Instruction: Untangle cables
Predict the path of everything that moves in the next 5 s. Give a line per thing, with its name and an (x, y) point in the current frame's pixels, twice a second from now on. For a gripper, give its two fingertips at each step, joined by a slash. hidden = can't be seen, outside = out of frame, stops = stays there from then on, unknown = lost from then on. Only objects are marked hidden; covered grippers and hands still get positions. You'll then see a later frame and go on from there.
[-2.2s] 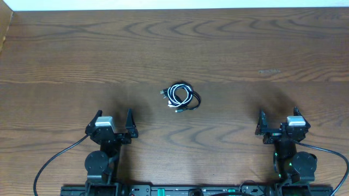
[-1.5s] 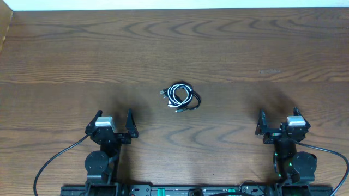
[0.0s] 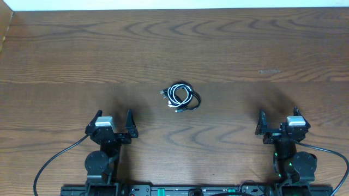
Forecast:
robot's left gripper: (103, 111)/(131, 110) (103, 111)/(131, 110) (103, 111)/(131, 110) (103, 111)/(131, 110) (103, 111)/(131, 110) (103, 111)/(131, 110) (103, 111)/(131, 110) (101, 109)/(130, 108) (80, 104)/(115, 102) (46, 92)/(93, 90) (63, 47)/(109, 56)
robot's right gripper: (261, 110)/(292, 109) (261, 110)/(292, 109) (261, 110)/(292, 109) (261, 110)/(292, 109) (261, 110)/(292, 109) (261, 110)/(292, 109) (261, 110)/(292, 109) (266, 108)/(297, 109) (277, 101)/(315, 102) (286, 100)/(332, 101) (261, 70)/(300, 53)

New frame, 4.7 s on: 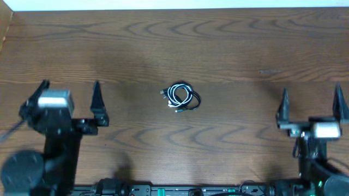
robot's left gripper: (52, 77)/(99, 80) (70, 35)/(114, 44) (87, 39)/(122, 43) (130, 82)/(131, 82) (157, 91)/(158, 90) (167, 90)/(179, 87) (164, 91)/(175, 90) (168, 93)/(180, 92) (167, 94)/(179, 93) (170, 92)/(173, 92) (169, 91)/(173, 91)
robot's right gripper: (284, 88)/(332, 83) (252, 85)/(284, 68) (252, 87)/(281, 70) (255, 76)/(256, 76) (232, 81)/(232, 81) (210, 91)/(215, 91) (195, 93)/(201, 92) (194, 92)/(204, 91) (190, 93)/(211, 91) stops

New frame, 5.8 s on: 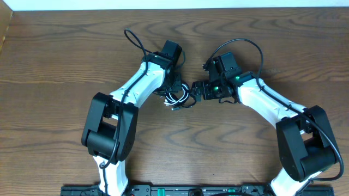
coiled white cable: (177, 94) (177, 94) (183, 96) (183, 98) (179, 99) (179, 99) (179, 98) (180, 97) (181, 95) (182, 95) (184, 95)
coiled black cable: (178, 95) (179, 95) (185, 97) (185, 99) (182, 101) (181, 100) (182, 99) (183, 98) (183, 97) (184, 96) (187, 97)
robot's left gripper: (169, 89)/(175, 88) (171, 89)/(172, 89) (176, 91)/(177, 91) (178, 93)/(192, 95) (173, 96)/(188, 96) (167, 94)/(183, 92) (166, 99)/(176, 98) (168, 94)/(178, 94) (170, 94)/(176, 94) (175, 93)/(176, 93) (177, 89)/(177, 89)
robot's right gripper: (190, 93)/(211, 91) (188, 90)/(209, 88) (203, 89)/(204, 89) (213, 88)/(220, 88) (202, 93)/(210, 92) (195, 96)/(203, 95) (194, 96)/(199, 95) (195, 97)/(198, 96) (193, 97)/(199, 96) (195, 94)/(201, 93) (203, 88)/(207, 87)

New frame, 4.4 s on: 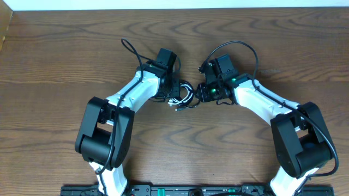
coiled white cable: (181, 95) (183, 95) (187, 96) (194, 98) (195, 99) (195, 99) (195, 99) (194, 99) (193, 98) (189, 97) (191, 96)
coiled black cable: (183, 96) (186, 97) (191, 99) (197, 102) (199, 103) (198, 102) (197, 101) (196, 101) (195, 100) stops
robot's left gripper: (173, 93)/(174, 93) (177, 91)/(177, 91) (185, 92)/(186, 92) (193, 94)/(194, 94) (194, 95)/(195, 95) (194, 95)/(194, 95) (193, 94)/(194, 95) (191, 94)/(192, 94) (190, 94)/(191, 94) (182, 92)/(183, 92) (180, 91)/(181, 91)
robot's right gripper: (195, 95)/(200, 94) (200, 89)/(205, 88) (203, 88)/(206, 88) (199, 90)/(209, 88) (199, 92)/(206, 90) (202, 92)/(203, 92) (202, 92)/(202, 92) (197, 94)/(204, 92) (198, 92)/(206, 90) (197, 91)/(201, 90) (186, 96)/(190, 96)

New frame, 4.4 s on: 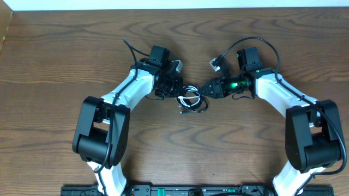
coiled white cable: (189, 97) (191, 96) (192, 96) (193, 95) (193, 96) (193, 96) (193, 98) (194, 100) (195, 101) (196, 100) (198, 100)
coiled black cable: (193, 99) (194, 98) (196, 98) (197, 98) (197, 98) (197, 99) (197, 100) (197, 102) (198, 103) (199, 102) (201, 102)
robot's left gripper: (183, 92)/(184, 92) (180, 91)/(181, 91) (182, 92)/(183, 91) (187, 93)/(188, 93) (187, 94)/(187, 94) (186, 94)/(187, 93) (186, 95)/(187, 95) (183, 101)/(184, 101) (193, 104)/(194, 104) (194, 101)/(197, 101) (180, 97)/(186, 97)
robot's right gripper: (198, 91)/(203, 90) (186, 96)/(190, 95) (190, 95)/(198, 97) (196, 95)/(196, 95) (186, 93)/(201, 98) (192, 98)/(198, 102) (196, 99)/(196, 99) (198, 87)/(198, 87) (200, 86)/(200, 86) (201, 90)/(203, 91) (198, 91)/(205, 92)

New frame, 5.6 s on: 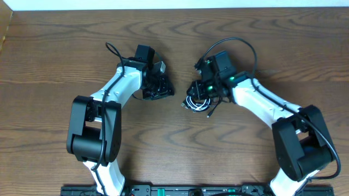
coiled white cable: (198, 100) (198, 100) (198, 100) (195, 98) (190, 95) (191, 93) (193, 94) (193, 94) (194, 94) (196, 96) (197, 100)
coiled black cable: (201, 102) (201, 102) (200, 101) (197, 99) (192, 94) (194, 92) (196, 94) (196, 94) (197, 94) (198, 95) (198, 98)
robot's left gripper: (168, 95)/(174, 93) (168, 95)/(174, 93) (168, 95)/(174, 93) (168, 95)/(174, 93) (171, 94)/(176, 92) (177, 89)/(182, 87) (183, 89)/(184, 88) (178, 91)/(184, 89) (182, 93)/(190, 91) (189, 96)/(190, 96) (190, 102)/(191, 102)
robot's right gripper: (187, 93)/(193, 93) (187, 96)/(193, 95) (188, 95)/(192, 94) (188, 97)/(188, 97) (182, 93)/(182, 93) (188, 88)/(188, 88) (191, 89)/(191, 89) (191, 89)/(191, 89) (190, 90)/(190, 90) (191, 90)/(191, 90) (206, 89)/(206, 89)

